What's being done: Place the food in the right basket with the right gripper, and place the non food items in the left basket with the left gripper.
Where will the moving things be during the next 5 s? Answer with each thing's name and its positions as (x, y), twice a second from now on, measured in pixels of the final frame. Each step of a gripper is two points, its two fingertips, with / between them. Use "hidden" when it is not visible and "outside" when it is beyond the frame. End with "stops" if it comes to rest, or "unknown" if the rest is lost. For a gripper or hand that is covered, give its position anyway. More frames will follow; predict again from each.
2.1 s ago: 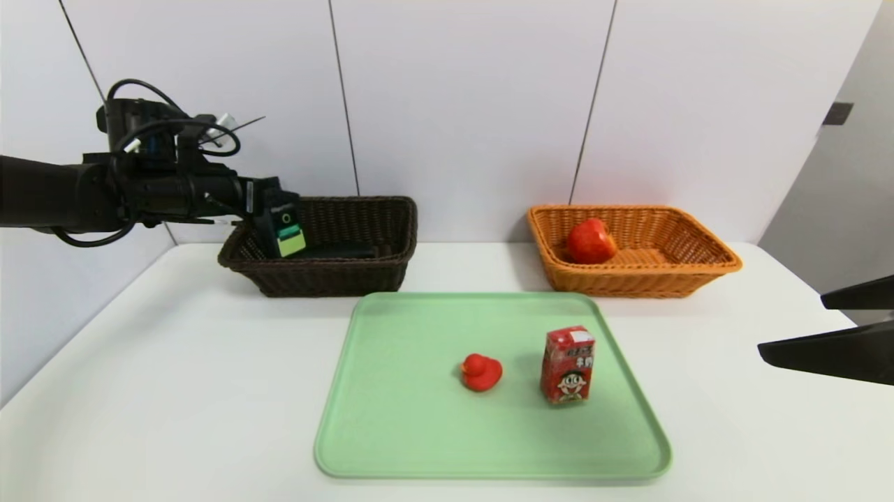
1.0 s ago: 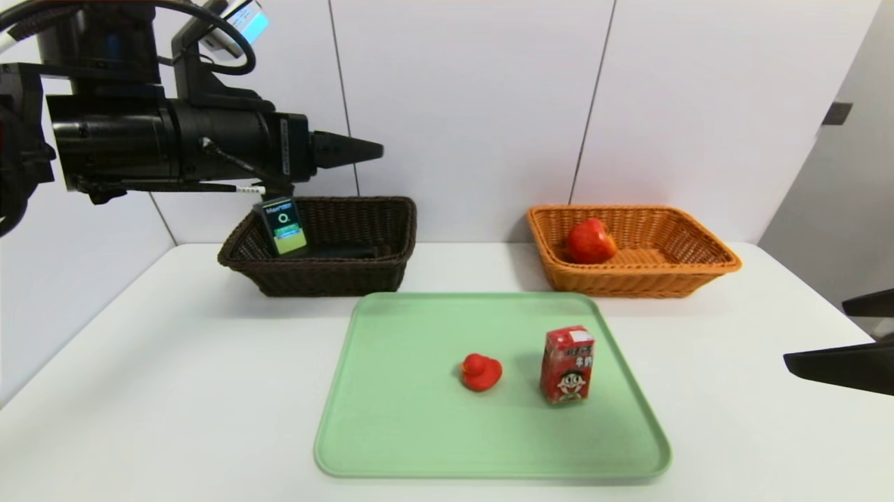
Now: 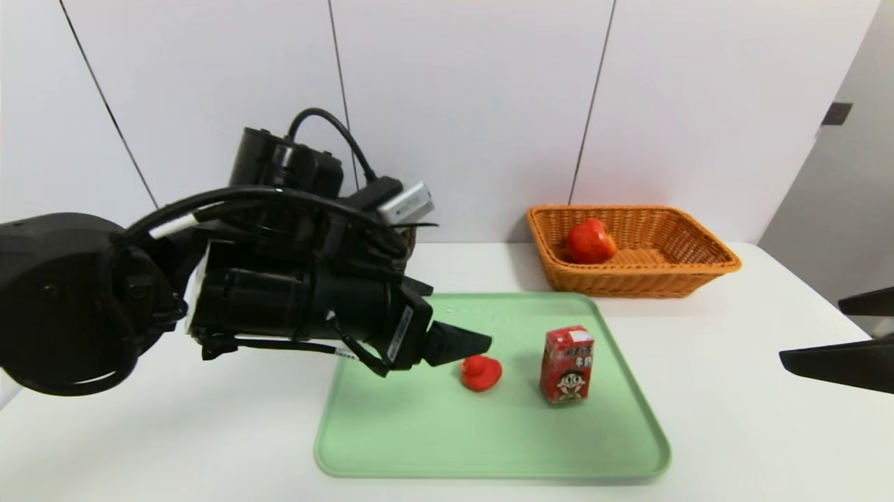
red rubber duck: (482, 372) (482, 372) (482, 372) (482, 371) (482, 366) (470, 316) (435, 231) (407, 244) (379, 257) (365, 264) (366, 265)
robot's left gripper: (429, 290)/(487, 335) (450, 323)/(486, 393) (463, 339)/(497, 403) (468, 347)/(503, 407) (476, 364)/(492, 392) (479, 333)/(493, 355) (416, 207)/(434, 219) (349, 209)/(366, 215) (347, 230)/(362, 234) (340, 229)/(373, 237) (323, 182)/(370, 191)
robot's right gripper: (806, 366)/(861, 310) (804, 368)/(859, 311) (805, 373)/(860, 316) (805, 374)/(860, 317) (805, 372)/(861, 316) (805, 372)/(861, 316) (807, 373)/(862, 317) (810, 379)/(865, 322) (814, 383)/(870, 326) (819, 383)/(874, 326) (798, 357)/(856, 306)

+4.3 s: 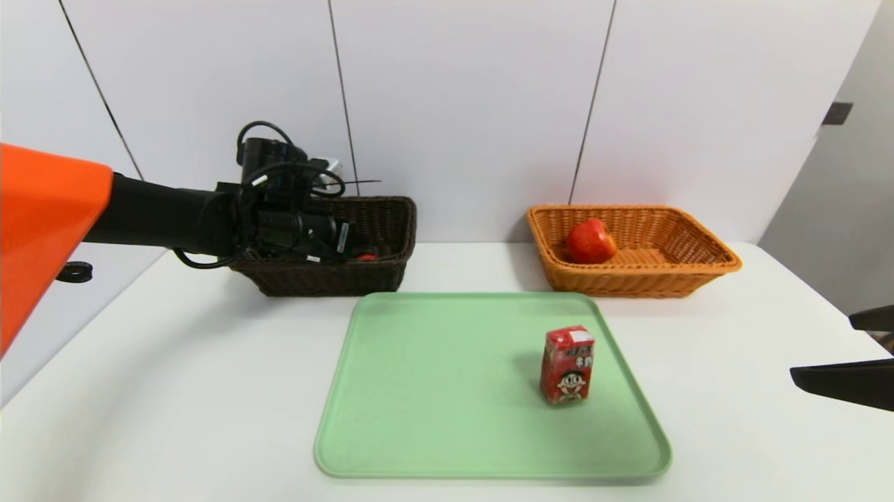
red milk carton: (567, 365) (567, 365) (567, 365) (567, 365) (567, 365) (567, 365) (566, 366) (563, 367) (560, 369) (564, 351) (578, 312)
robot's left gripper: (344, 232)/(369, 238) (332, 208)/(372, 217) (314, 184)/(371, 188) (281, 240)/(346, 262) (276, 240)/(341, 265) (277, 242)/(343, 267) (278, 250)/(343, 277) (278, 256)/(343, 283) stops
robot's right gripper: (817, 383)/(872, 326) (820, 379)/(875, 322) (749, 340)/(812, 294) (629, 320)/(696, 288) (569, 342)/(646, 322) (529, 347)/(603, 330) (532, 356)/(608, 339) (522, 363)/(597, 348) (538, 368)/(585, 358) (552, 366)/(578, 360) (571, 312)/(598, 310)

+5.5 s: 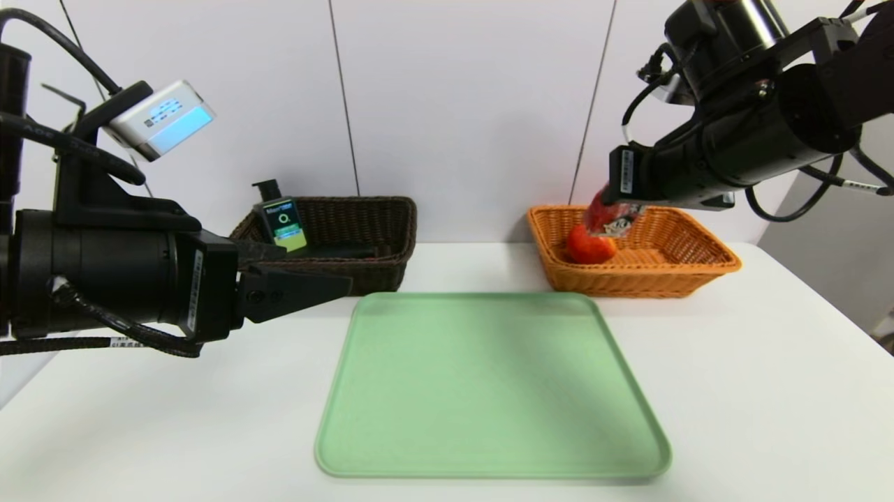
red milk carton: (616, 206) (631, 209) (646, 211) (657, 218) (651, 239) (647, 254) stops
robot's left gripper: (281, 255)/(345, 282) (281, 268)/(345, 296) (282, 278)/(346, 307) (283, 280)/(347, 309) (282, 279)/(345, 309) (246, 259)/(317, 284) (166, 243)/(248, 267) (25, 320)/(126, 343) outside/(17, 459) outside outside
robot's right gripper: (615, 203)/(642, 205) (610, 193)/(633, 196) (646, 199)/(669, 202) (657, 213)/(679, 216) (641, 217)/(690, 224) (672, 186)/(740, 197) (734, 222)/(832, 233) (870, 341)/outside outside stops

